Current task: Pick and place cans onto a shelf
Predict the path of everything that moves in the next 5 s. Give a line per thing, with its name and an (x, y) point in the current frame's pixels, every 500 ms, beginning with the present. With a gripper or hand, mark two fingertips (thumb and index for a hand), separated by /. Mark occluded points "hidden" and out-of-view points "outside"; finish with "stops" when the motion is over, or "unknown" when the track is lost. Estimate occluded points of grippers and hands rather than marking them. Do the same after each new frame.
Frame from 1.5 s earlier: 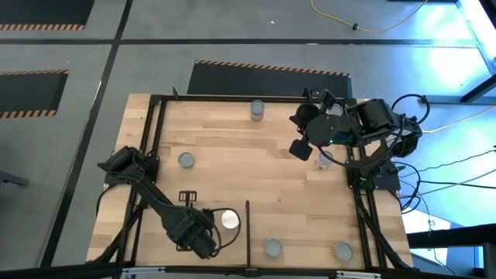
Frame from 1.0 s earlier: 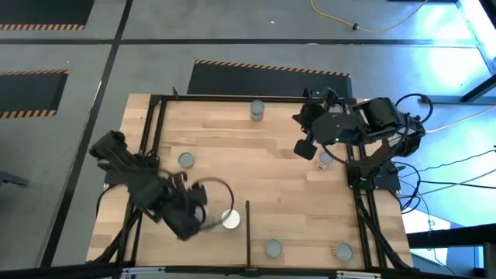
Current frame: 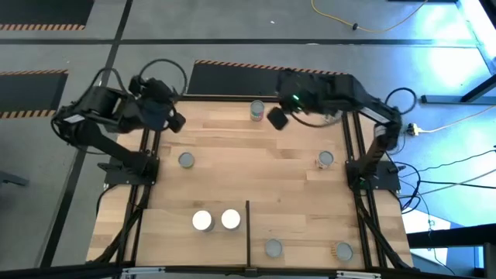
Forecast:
operator's hand: outside outside (285, 271)/(288, 257) (280, 264)/(283, 250) (280, 259)/(283, 244) (284, 259)/(289, 243) (288, 259)/(292, 243) (289, 259)/(294, 244) (289, 260)/(293, 244) stops
robot's left gripper: (177, 93)/(177, 93) (169, 83)/(169, 83) (166, 79)/(166, 79) (163, 76)/(163, 76) (162, 76)/(162, 76) (164, 74)/(164, 74) stops
robot's right gripper: (275, 99)/(276, 98) (261, 86)/(262, 82) (265, 100)/(265, 97) (264, 109)/(263, 107) (265, 110)/(264, 108) (274, 98)/(274, 98) (264, 96)/(265, 95) (259, 98)/(259, 96) stops

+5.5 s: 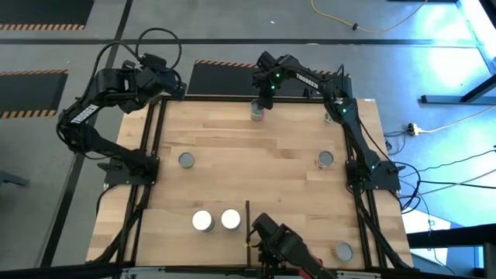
pink and teal labelled can: (257, 111) (257, 111) (258, 110) (258, 110) (258, 110) (258, 111) (260, 111) (264, 108) (266, 102) (250, 119) (242, 113)
robot's left gripper: (166, 71)/(166, 71) (169, 74)/(169, 74) (169, 74)/(169, 74) (169, 74)/(169, 74) (169, 74)/(169, 74) (169, 74)/(169, 74) (169, 75)/(169, 75) (170, 77)/(170, 77) (172, 80)/(172, 80) (175, 86)/(175, 86) (181, 94)/(181, 94)
robot's right gripper: (258, 105)/(258, 103) (256, 102)/(257, 100) (261, 101)/(261, 99) (260, 102)/(260, 100) (259, 101)/(260, 99) (259, 103)/(259, 101) (261, 103)/(261, 103) (268, 94)/(268, 94) (267, 93)/(267, 93) (252, 112)/(252, 112) (246, 102)/(246, 102)

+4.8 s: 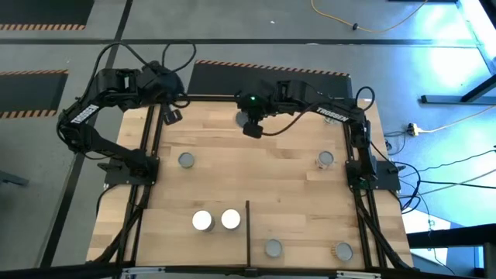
pink and teal labelled can: (243, 119) (239, 105) (239, 104) (237, 119) (234, 135) (232, 150) (229, 185) (228, 198) (224, 196) (220, 166) (221, 150)
robot's left gripper: (179, 92)/(179, 92) (187, 90)/(187, 90) (193, 91)/(194, 93) (211, 109)/(210, 112) (207, 110)/(206, 114) (190, 105)/(190, 109) (187, 105)/(187, 108) (186, 105)/(187, 109) (186, 120)/(186, 124) (198, 141)/(197, 144) (211, 159)/(209, 163)
robot's right gripper: (245, 111)/(245, 110) (245, 97)/(245, 97) (245, 96)/(245, 96) (245, 95)/(245, 94) (240, 106)/(240, 106) (234, 143)/(234, 143) (230, 177)/(230, 176) (232, 190)/(232, 190) (227, 186)/(227, 186) (226, 155)/(226, 155) (228, 142)/(228, 142)

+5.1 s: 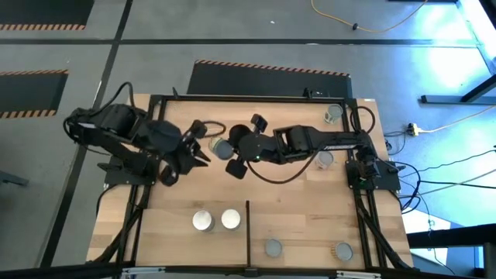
robot's left gripper: (210, 161)/(208, 164) (214, 158)/(212, 159) (217, 152)/(215, 153) (220, 148)/(217, 149) (221, 147)/(218, 148) (224, 142)/(221, 143) (224, 141)/(223, 141) (224, 141)/(223, 141) (223, 142)/(223, 142) stops
robot's right gripper: (228, 141)/(228, 141) (229, 138)/(230, 138) (230, 138)/(230, 138) (230, 138)/(230, 138) (230, 138)/(230, 138) (232, 137)/(232, 137) (234, 137)/(234, 137) (234, 138)/(234, 137) (230, 138)/(232, 135) (230, 140)/(232, 134) (230, 137)/(232, 130)

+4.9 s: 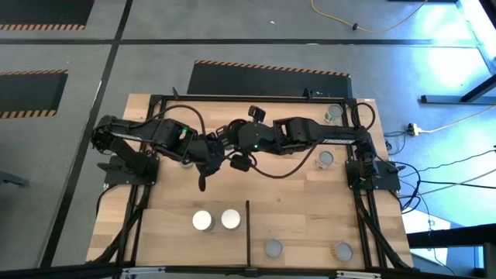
pink and teal labelled can: (222, 142) (220, 140) (214, 142) (202, 155) (190, 172) (183, 193) (193, 220) (205, 237) (215, 245) (222, 245) (225, 249)
robot's left gripper: (219, 144)/(219, 144) (218, 146)/(218, 146) (205, 149)/(205, 149) (195, 160)/(195, 160) (182, 175)/(182, 175) (169, 199)/(169, 199) (185, 225)/(185, 225) (197, 247)/(197, 247) (205, 250)/(205, 250) (216, 248)/(216, 248) (220, 255)/(220, 255)
robot's right gripper: (229, 139)/(232, 132) (239, 131)/(242, 123) (264, 121)/(267, 114) (275, 122)/(277, 114) (280, 120)/(283, 112) stops

